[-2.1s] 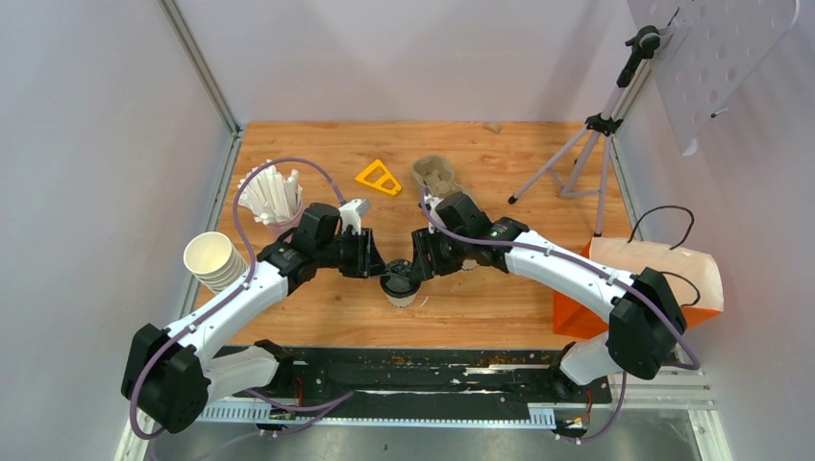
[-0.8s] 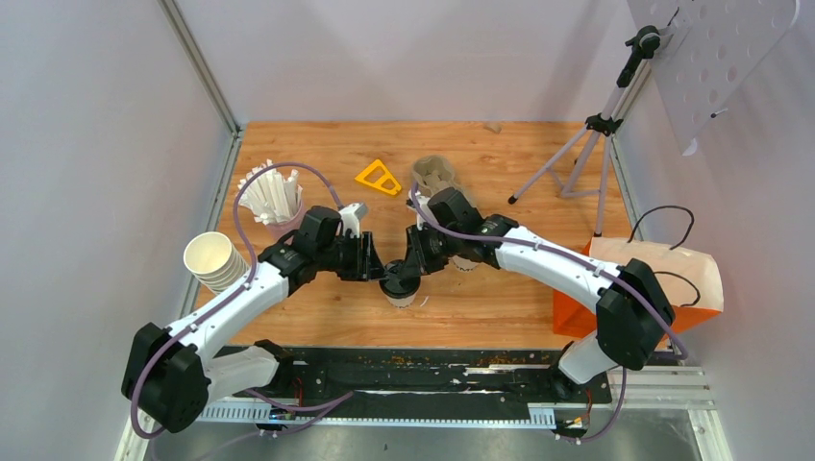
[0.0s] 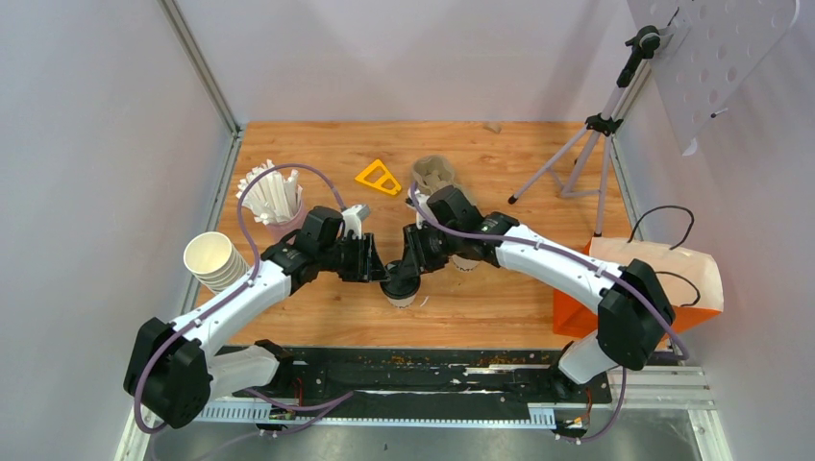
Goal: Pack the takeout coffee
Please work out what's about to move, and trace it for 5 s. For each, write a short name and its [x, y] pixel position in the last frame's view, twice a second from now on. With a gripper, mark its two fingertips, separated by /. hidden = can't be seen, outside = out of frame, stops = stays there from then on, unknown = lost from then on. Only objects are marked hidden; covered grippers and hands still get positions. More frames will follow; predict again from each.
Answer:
robot's left gripper: [378, 277]/[389, 277] [379, 277]/[389, 277] [379, 276]/[389, 277] [379, 277]/[389, 277] [379, 277]/[389, 278] [382, 278]/[391, 278] [381, 283]/[394, 281] [375, 269]/[392, 268] [380, 258]/[394, 260] stops
robot's right gripper: [399, 274]/[405, 273] [407, 256]/[419, 252] [410, 263]/[416, 261] [410, 266]/[414, 264] [411, 266]/[414, 265] [411, 263]/[414, 262] [407, 262]/[416, 258] [414, 259]/[421, 257] [401, 272]/[404, 271] [403, 281]/[406, 280] [404, 281]/[406, 281]

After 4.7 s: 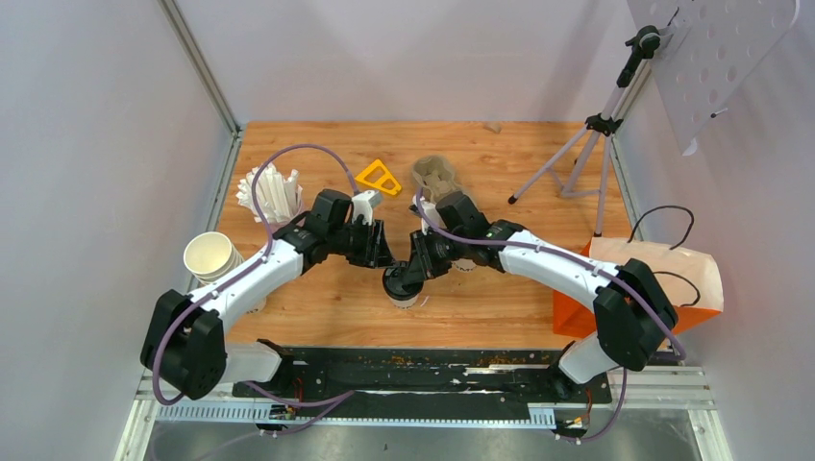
white coffee cup with black lid: [404, 284] [404, 284] [403, 287] [403, 289] [403, 290] [404, 290] [406, 289] [442, 289] [485, 272] [487, 271] [492, 280]
robot's left gripper: [384, 261]/[394, 263] [386, 262]/[395, 264] [381, 269]/[392, 270] [368, 229]/[386, 232] [313, 218]/[348, 227] [290, 228]/[327, 235] [292, 228]/[329, 234] [292, 228]/[329, 234] [295, 228]/[332, 234] stops
robot's right gripper: [403, 281]/[406, 280] [404, 281]/[407, 280] [406, 275]/[410, 273] [399, 271]/[422, 261] [385, 283]/[417, 263] [385, 293]/[414, 270] [390, 294]/[416, 272] [426, 292]/[454, 271] [475, 274]/[507, 262] [477, 271]/[508, 260] [480, 280]/[511, 267]

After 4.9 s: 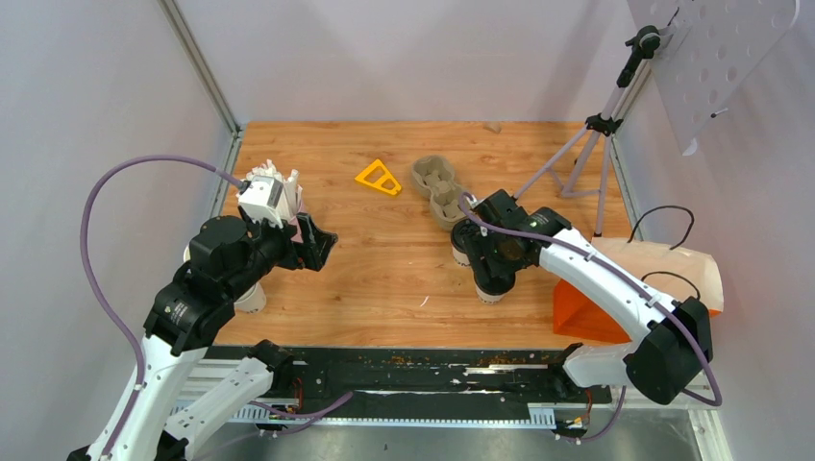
orange paper bag: [633, 289] [633, 289] [633, 289] [633, 289] [630, 291] [612, 267] [597, 231] [525, 197] [416, 212] [395, 237] [392, 242]
robot's left gripper: [298, 227]/[335, 234] [299, 227]/[336, 234] [303, 228]/[339, 236] [310, 229]/[345, 238] [312, 229]/[346, 239] [313, 227]/[347, 237] [313, 225]/[347, 236] [300, 214]/[337, 223] [248, 210]/[290, 213] [217, 217]/[263, 215] [218, 220]/[264, 217]
robot's right gripper: [480, 279]/[511, 267] [478, 272]/[516, 257] [523, 225]/[572, 216] [567, 241]/[613, 241] [576, 253]/[589, 253] [592, 228]/[593, 228] [610, 181]/[612, 182] [543, 145]/[545, 145] [413, 172]/[414, 172] [372, 231]/[372, 230] [356, 252]/[356, 249]

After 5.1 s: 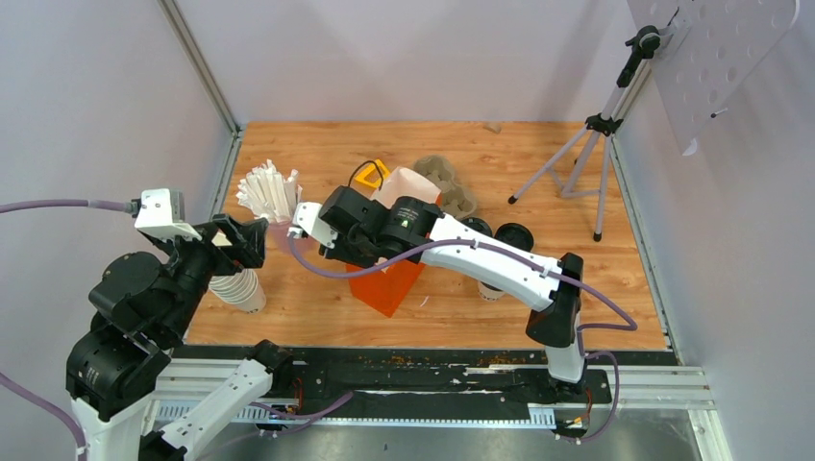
robot's left gripper: [219, 221]/[264, 217] [255, 227]/[297, 230] [321, 238]/[346, 237] [330, 239]/[345, 238] [305, 202]/[336, 202] [307, 216]/[341, 222] [291, 216]/[332, 223] [277, 232]/[318, 239] [279, 242]/[319, 249] stops
robot's right gripper: [355, 255]/[358, 244] [348, 242]/[367, 208] [412, 201]/[447, 172] [469, 169]/[495, 161] [445, 199]/[464, 192] [432, 211]/[450, 203] [438, 182]/[452, 176] [437, 175]/[452, 169] [436, 181]/[450, 175] [437, 187]/[447, 183] [438, 187]/[446, 183]

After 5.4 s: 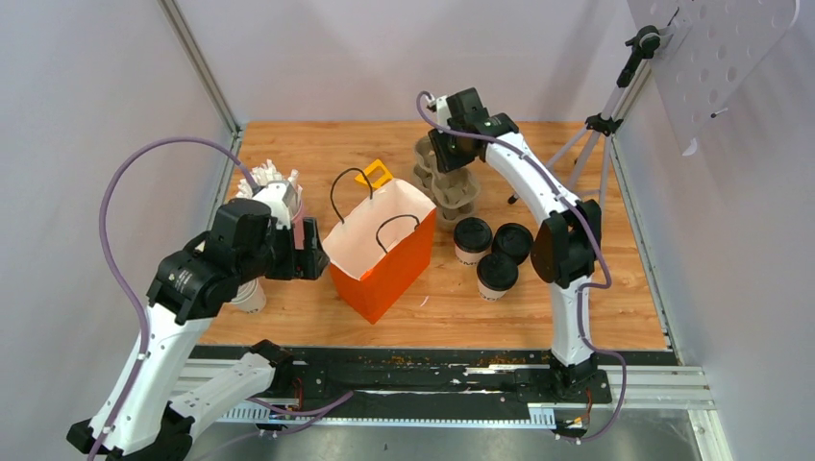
brown pulp cup carrier: [447, 172] [451, 143] [432, 148] [401, 174] [396, 204] [395, 229] [396, 225] [388, 202] [377, 201] [374, 228] [377, 248]
robot's left gripper: [291, 258]/[328, 260] [309, 258]/[327, 256] [302, 240]/[323, 237] [315, 260]/[337, 256] [306, 264]/[329, 260] [312, 251]/[319, 251] [298, 242]/[319, 242] [303, 247]/[321, 246] [314, 250]/[320, 250] stops
robot's right gripper: [441, 169]/[450, 165] [450, 134]/[459, 129] [420, 155]/[427, 146] [402, 175]/[407, 165] [395, 210]/[399, 198] [397, 240]/[400, 227] [399, 230]/[402, 217] [390, 207]/[393, 194] [376, 204]/[379, 190] [373, 239]/[373, 226] [375, 254]/[374, 242]

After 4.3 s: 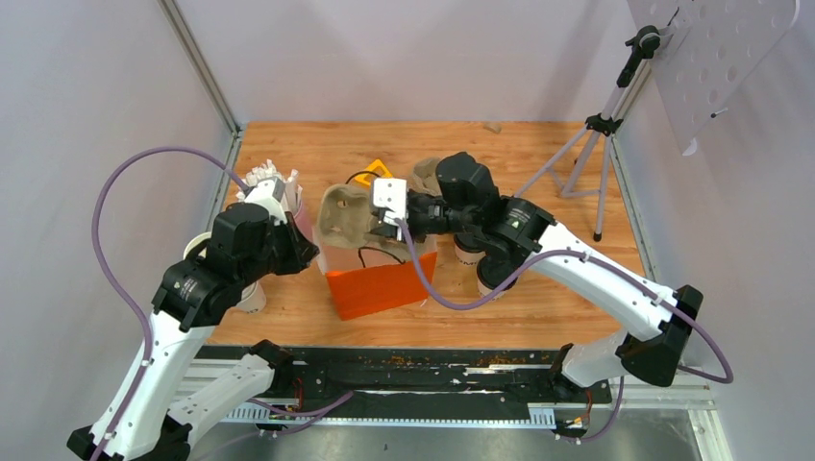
orange paper bag: [377, 264] [378, 262] [378, 261] [378, 260] [378, 260] [405, 314] [424, 329] [430, 320] stops
brown pulp cup carrier: [373, 222] [376, 243] hidden hidden hidden hidden hidden hidden hidden hidden hidden
robot's left gripper: [317, 248]/[317, 248] [318, 247]/[318, 247] [321, 248]/[321, 248] [323, 245]/[323, 245] [293, 238]/[325, 237] [268, 235]/[310, 235] [265, 240]/[307, 245] [277, 250]/[313, 256] [299, 243]/[333, 248] stops
robot's right gripper: [372, 229]/[372, 215] [375, 251]/[374, 238] [372, 260]/[370, 249] [372, 270]/[370, 247] [370, 256]/[372, 223] [376, 213]/[402, 171] [445, 215]/[488, 198] [454, 236]/[495, 220] [459, 238]/[487, 231] [460, 237]/[488, 232] [462, 240]/[483, 238]

